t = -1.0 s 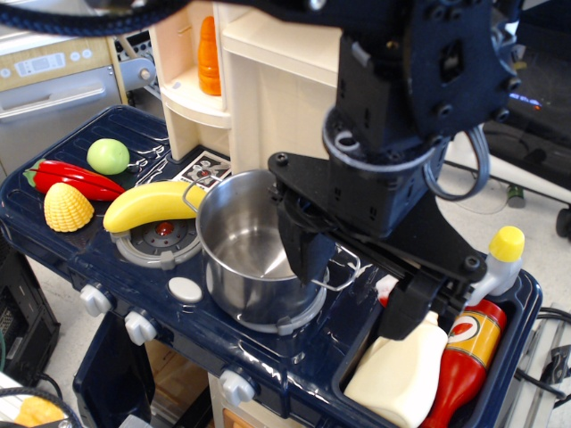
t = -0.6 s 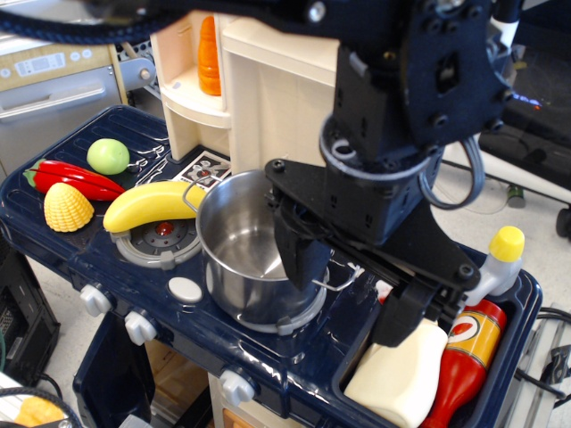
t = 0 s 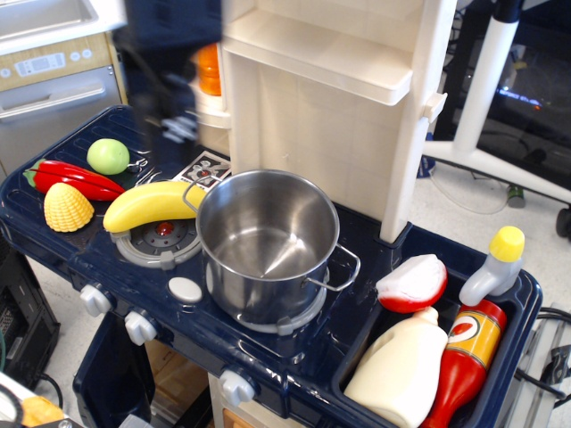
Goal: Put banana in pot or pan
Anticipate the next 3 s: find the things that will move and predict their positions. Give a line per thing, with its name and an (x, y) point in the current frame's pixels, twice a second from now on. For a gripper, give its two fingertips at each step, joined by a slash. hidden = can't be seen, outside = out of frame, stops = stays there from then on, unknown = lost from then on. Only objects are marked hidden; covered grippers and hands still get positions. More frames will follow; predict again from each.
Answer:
yellow toy banana: (153, 203) (153, 203) (153, 203) (142, 187) (123, 160) (139, 137) (206, 181)
black robot gripper: (157, 150)/(174, 171) (124, 149)/(117, 175) (153, 165)/(145, 200) (147, 166)/(137, 198) (128, 152)/(118, 178) (142, 130)/(135, 155) (203, 162)/(198, 193)

